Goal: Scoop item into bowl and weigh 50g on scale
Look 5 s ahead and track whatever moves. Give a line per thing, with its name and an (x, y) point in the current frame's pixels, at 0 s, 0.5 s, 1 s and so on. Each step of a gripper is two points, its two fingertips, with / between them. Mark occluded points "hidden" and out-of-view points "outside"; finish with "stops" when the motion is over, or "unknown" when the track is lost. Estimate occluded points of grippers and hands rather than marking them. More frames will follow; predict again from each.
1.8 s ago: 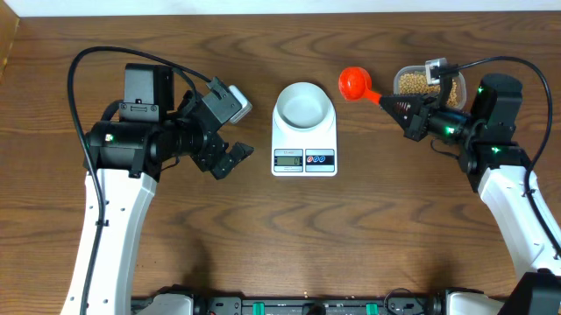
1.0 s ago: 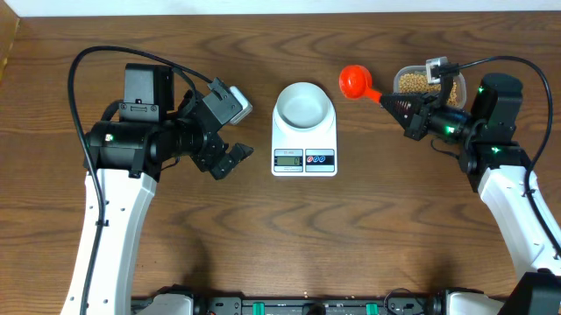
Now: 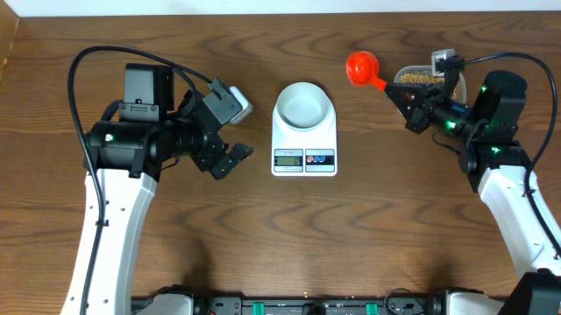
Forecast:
red measuring scoop: (367, 73) (367, 73) (365, 73) (370, 81) (393, 77) (427, 78) (440, 85) (434, 88) (430, 90) stops
robot's right gripper: (387, 88)/(387, 88) (387, 88)/(387, 88) (384, 89)/(384, 89) (387, 96)/(387, 96) (405, 92)/(405, 92) (440, 92)/(440, 92) (445, 103)/(445, 103) (438, 103)/(438, 103) (428, 108)/(428, 108) stops

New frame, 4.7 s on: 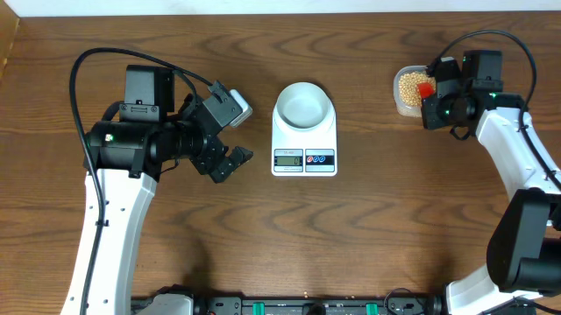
red measuring scoop: (428, 91) (427, 93) (427, 95) (430, 95) (436, 95) (440, 95) (442, 93) (444, 92) (441, 87) (437, 84) (425, 82)
robot's right gripper: (428, 108)/(428, 108) (432, 108)/(432, 108) (436, 109)/(436, 109) (429, 113)/(429, 113) (440, 114)/(440, 114) (450, 112)/(450, 112) (451, 110)/(451, 110) (454, 109)/(454, 109) (452, 105)/(452, 105) (451, 103)/(451, 103) (438, 101)/(438, 101)

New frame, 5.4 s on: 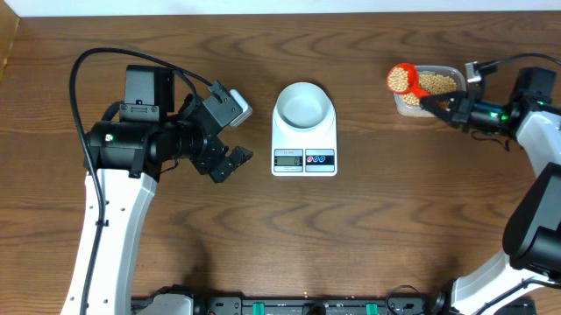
red measuring scoop: (407, 82) (377, 84) (347, 86) (330, 89) (322, 93) (319, 95) (317, 96) (315, 97) (313, 97) (314, 93) (316, 88)
robot's right gripper: (421, 101)/(421, 101) (390, 101)/(390, 101) (360, 101)/(360, 101) (348, 105)/(348, 105) (341, 108)/(341, 108) (334, 112)/(334, 112) (336, 111)/(336, 111) (336, 111)/(336, 111) (328, 114)/(328, 114) (333, 110)/(333, 110) (336, 104)/(336, 104)

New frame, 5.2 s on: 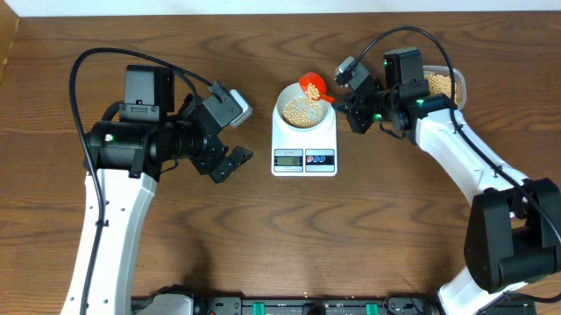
red measuring scoop: (316, 88) (316, 87) (316, 87) (316, 87) (318, 85) (320, 86) (318, 88) (317, 87) (318, 85) (326, 75) (337, 62)
robot's right gripper: (335, 104)/(335, 104) (335, 102)/(335, 102) (335, 102)/(335, 102) (335, 102)/(335, 102) (336, 101)/(336, 101) (339, 103)/(339, 103) (334, 105)/(334, 105) (335, 104)/(335, 104) (332, 104)/(332, 104) (329, 106)/(329, 106) (374, 80)/(374, 80)

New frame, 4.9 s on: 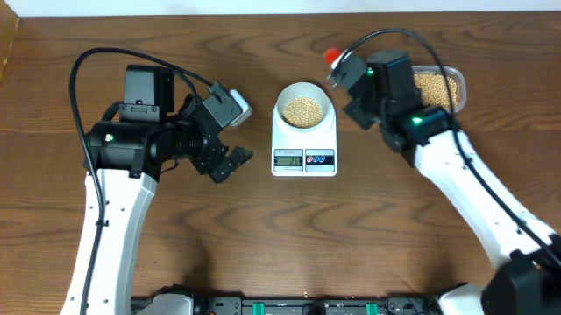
red measuring scoop: (337, 62) hidden hidden hidden hidden hidden hidden hidden (425, 92) (425, 94) (431, 95)
robot's right gripper: (359, 84)/(359, 84) (433, 90)/(433, 90) (447, 102)/(447, 102) (448, 104)/(448, 104) (454, 104)/(454, 104) (453, 101)/(453, 101) (448, 107)/(448, 107) (433, 112)/(433, 112) (425, 112)/(425, 112) (427, 113)/(427, 113) (435, 112)/(435, 112)

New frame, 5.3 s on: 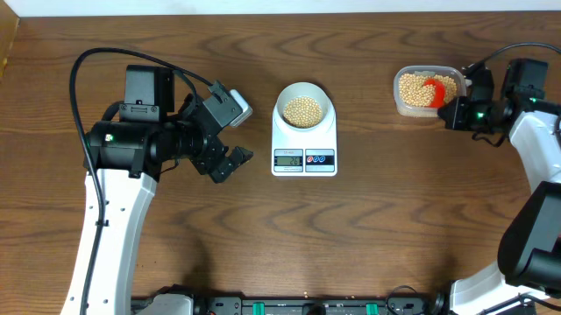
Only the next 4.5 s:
red measuring scoop: (435, 95) (442, 93) (444, 92) (450, 91) (446, 87) (425, 80) (383, 80) (345, 81) (323, 90) (315, 92)
robot's right gripper: (441, 111)/(441, 111) (451, 110)/(451, 110) (453, 109)/(453, 109) (459, 108)/(459, 108) (455, 104)/(455, 104) (432, 96)/(432, 96) (385, 94)/(385, 94) (356, 99)/(356, 99) (337, 107)/(337, 107) (331, 109)/(331, 109)

